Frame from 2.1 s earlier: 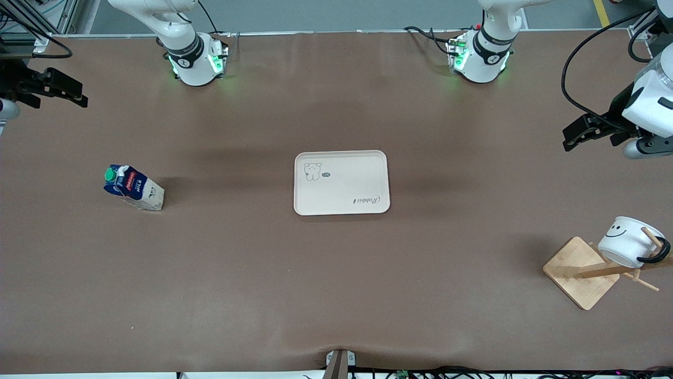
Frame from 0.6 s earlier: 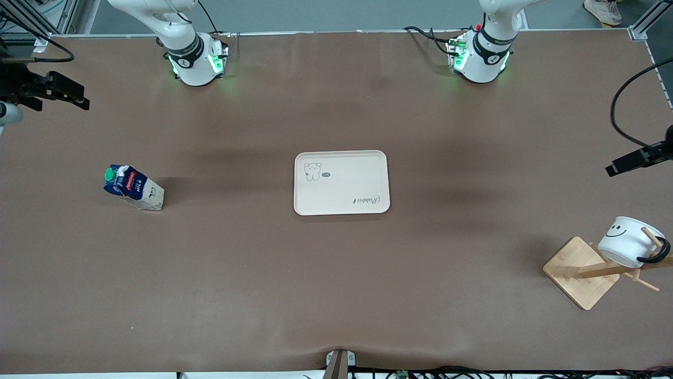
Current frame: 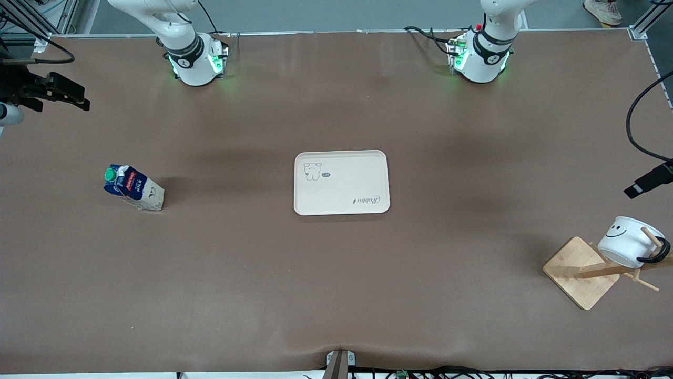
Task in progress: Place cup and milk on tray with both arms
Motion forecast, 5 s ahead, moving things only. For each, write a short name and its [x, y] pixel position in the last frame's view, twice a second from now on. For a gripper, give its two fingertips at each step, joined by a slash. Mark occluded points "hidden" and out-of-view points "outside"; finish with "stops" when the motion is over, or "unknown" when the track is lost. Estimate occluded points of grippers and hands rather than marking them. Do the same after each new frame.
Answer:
white smiley mug: [631, 242] [631, 243] [629, 246] [632, 245] [627, 243] [620, 234] [613, 226] [587, 214] [519, 196] [451, 183] [402, 177]
robot's left gripper: [630, 195]/[656, 182] [614, 221]/[643, 214] [623, 229]/[656, 227] [619, 233]/[651, 231] [615, 241]/[626, 241] [612, 241]/[615, 241] [601, 226]/[604, 226] [568, 210]/[571, 210] [513, 199]/[515, 199] [424, 187]/[427, 186] [387, 185]/[389, 184]
robot's right gripper: [43, 108]/[87, 106] [44, 109]/[87, 108] [44, 110]/[88, 109] [47, 113]/[89, 111] [55, 119]/[96, 117] [57, 120]/[98, 119] [43, 125]/[86, 119] [47, 122]/[90, 116] [54, 119]/[94, 119] [58, 122]/[95, 123] [69, 132]/[104, 134]

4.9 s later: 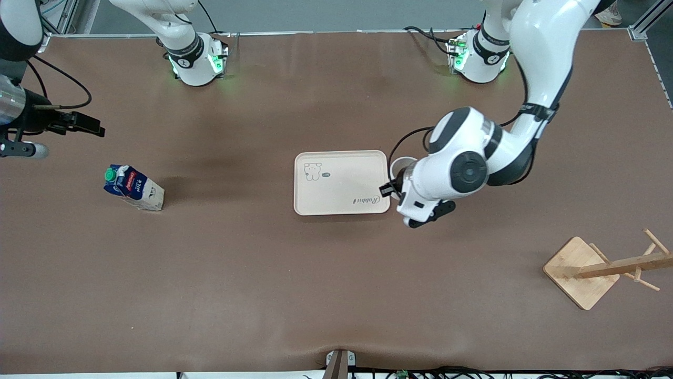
white smiley mug: [406, 177] [381, 176] [373, 177] [371, 179] stops
blue and white milk carton: [136, 187] [136, 187] [136, 187] [136, 187] [136, 187] [136, 187] [137, 186] [143, 174] [152, 164] [192, 159] [244, 161]
robot's left gripper: [390, 186]/[392, 185] [368, 182]/[370, 180] [361, 183]/[363, 182] [358, 182]/[360, 181] [354, 184]/[356, 183] [346, 201]/[365, 189] [407, 221]/[435, 203] [520, 212]/[558, 198] [557, 160]/[601, 148] [572, 129]/[620, 123] [580, 124]/[627, 119]
robot's right gripper: [66, 131]/[102, 133] [65, 145]/[98, 149] [75, 162]/[106, 166] [88, 174]/[119, 174] [95, 177]/[124, 177] [100, 177]/[129, 178] [112, 177]/[134, 176] [120, 162]/[135, 161] [127, 155]/[143, 153] [174, 145]/[191, 141] [225, 144]/[243, 141]

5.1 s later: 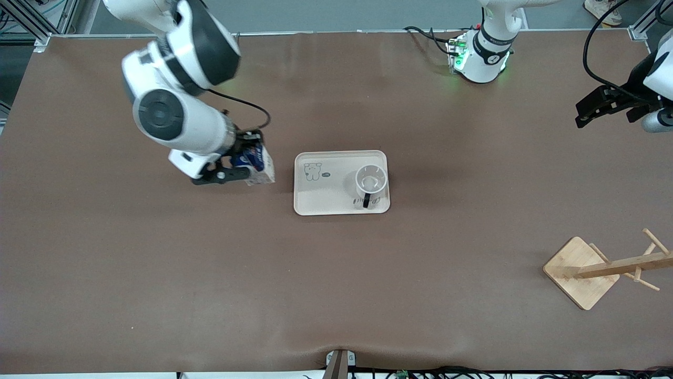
blue and white milk carton: [252, 162] [302, 176] [317, 180] stops
robot's right gripper: [236, 147]/[254, 145] [288, 162]/[305, 161] [304, 166]/[321, 164] [306, 167]/[322, 165] [305, 167]/[321, 166] [303, 167]/[325, 165] [301, 166]/[332, 164] [304, 165]/[336, 162] [287, 159]/[321, 157] [226, 154]/[264, 154] [133, 129]/[175, 133]

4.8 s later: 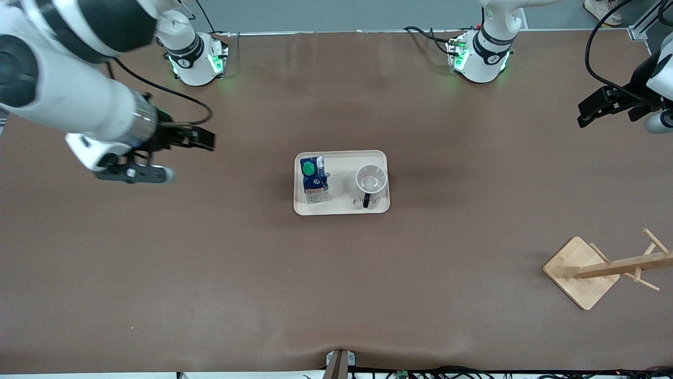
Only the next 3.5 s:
robot's right gripper: [173, 145]/[213, 146] [94, 112]/[136, 119] [22, 105]/[64, 110] [7, 98]/[51, 102] [27, 100]/[72, 101] [32, 105]/[75, 106] stops

